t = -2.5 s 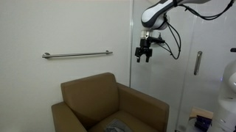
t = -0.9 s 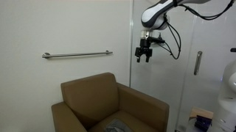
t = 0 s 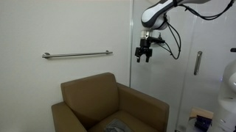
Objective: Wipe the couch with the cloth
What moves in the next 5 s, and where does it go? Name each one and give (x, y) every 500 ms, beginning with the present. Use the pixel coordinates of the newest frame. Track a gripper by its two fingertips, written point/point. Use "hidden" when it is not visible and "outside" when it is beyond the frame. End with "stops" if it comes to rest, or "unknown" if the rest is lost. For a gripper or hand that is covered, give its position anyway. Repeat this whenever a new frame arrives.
gripper: (147, 62)/(139, 63) (147, 62)/(139, 63) (147, 62)/(139, 63) (147, 62)/(139, 63) (147, 62)/(139, 63) (147, 62)/(139, 63) (147, 62)/(139, 63) (147, 62)/(139, 63) (147, 62)/(139, 63) (146, 63)/(138, 64) (131, 83)/(122, 85)

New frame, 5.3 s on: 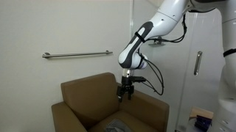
gripper: (129, 100)/(121, 102) (130, 102)/(122, 105) (128, 124)/(120, 130) (127, 127)/outside (124, 127)/outside (122, 129)/outside outside outside outside outside outside

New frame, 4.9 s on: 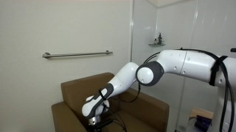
gray cloth: hidden hidden (117, 131) (126, 127) (125, 129) hidden hidden (122, 131) (130, 127) hidden hidden
gripper: outside outside outside (128, 130)/(127, 130) outside outside outside outside (133, 130)/(132, 131) outside outside

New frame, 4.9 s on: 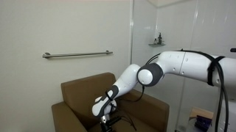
gray cloth: hidden (118, 131) (126, 128) hidden hidden hidden (128, 130) (124, 128) (111, 130) hidden hidden
gripper: outside outside (127, 131)/(127, 131) outside outside outside outside outside outside outside outside

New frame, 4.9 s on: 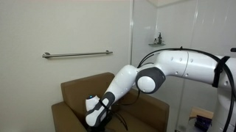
gray cloth: hidden (105, 131) (116, 126) (117, 126) (115, 128) (112, 130) hidden (116, 129) (125, 124) (120, 127) hidden
gripper: outside outside (119, 131)/(118, 131) (127, 125)/(127, 125) (124, 128)/(124, 128) outside outside outside (129, 127)/(128, 127) (123, 130)/(122, 130) outside

